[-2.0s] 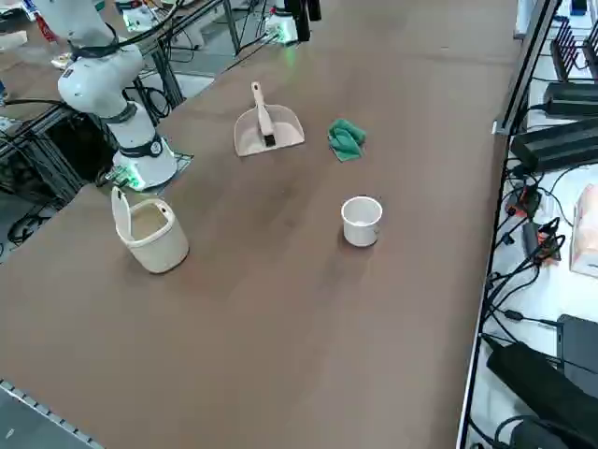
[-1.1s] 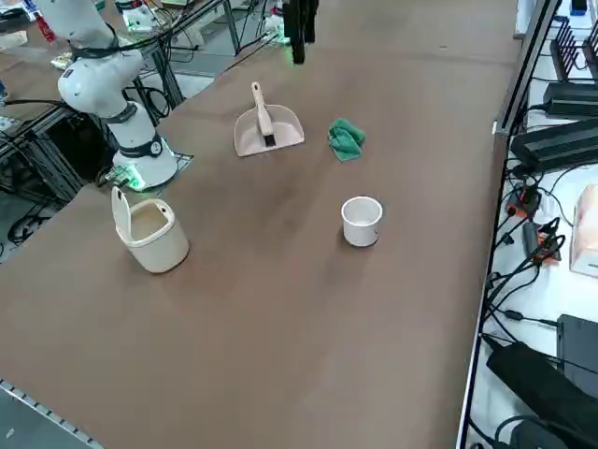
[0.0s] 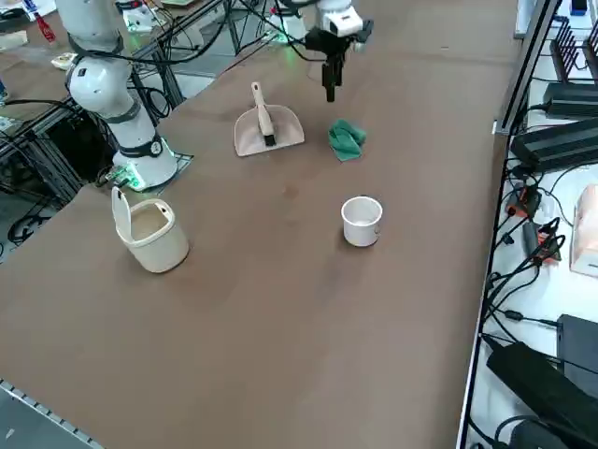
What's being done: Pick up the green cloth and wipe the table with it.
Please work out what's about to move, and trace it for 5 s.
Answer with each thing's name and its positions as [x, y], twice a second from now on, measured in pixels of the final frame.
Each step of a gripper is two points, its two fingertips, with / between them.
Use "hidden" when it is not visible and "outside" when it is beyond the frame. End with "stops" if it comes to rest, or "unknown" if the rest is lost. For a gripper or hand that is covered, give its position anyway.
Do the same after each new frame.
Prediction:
green cloth: [347, 139] [347, 141] [347, 142] [345, 147] [335, 163] [315, 181] [291, 200] [277, 211] [273, 215] [269, 219] [282, 192]
black robot gripper: [331, 102]/[337, 86] [333, 117]/[338, 104] [336, 131]/[339, 123] [335, 146]/[336, 141] [323, 162]/[325, 157] [302, 182]/[304, 177] [278, 203]/[279, 199] [264, 214]/[266, 209] [261, 213]/[263, 209] [259, 213]/[260, 208] [273, 184]/[275, 180]

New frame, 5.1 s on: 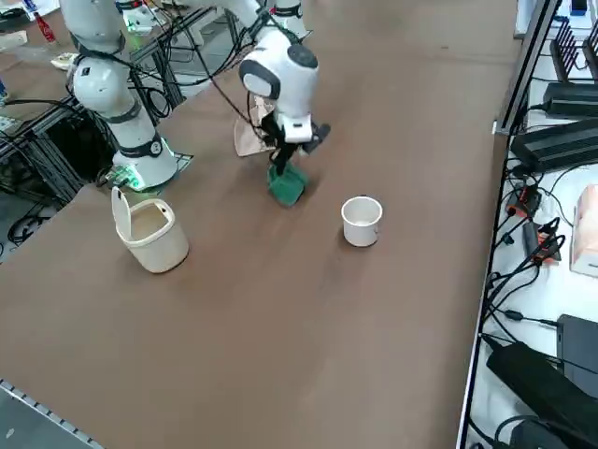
green cloth: [287, 183] [285, 188] [276, 205] [265, 227] [263, 233] [287, 194] [313, 156] [346, 119] [351, 116] [348, 124] [347, 128]
black robot gripper: [278, 175]/[280, 170] [271, 191]/[273, 186] [262, 207]/[264, 203] [253, 224]/[255, 219] [254, 226]/[256, 222] [282, 185]/[284, 180] [310, 145]/[312, 140] [341, 111]/[342, 106] [345, 112]/[346, 107] [340, 126]/[341, 121] [346, 114]/[351, 106]

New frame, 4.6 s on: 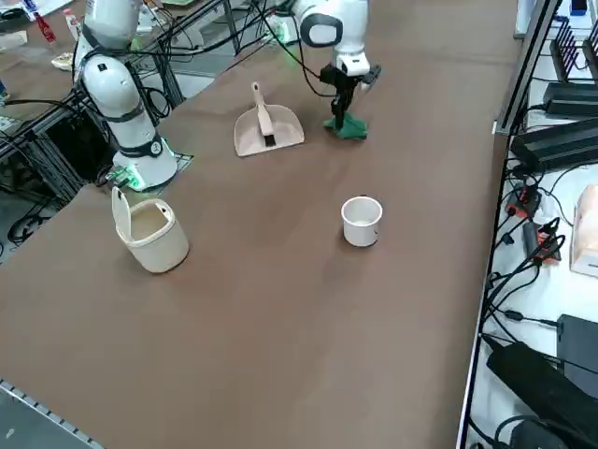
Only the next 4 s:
black robot gripper: [338, 129]/[340, 124] [349, 109]/[354, 100] [359, 89]/[369, 76] [365, 72]/[377, 55] [356, 64]/[368, 44] [347, 56]/[360, 34] [332, 49]/[346, 26] [313, 44]/[327, 21] [293, 39]/[308, 16]

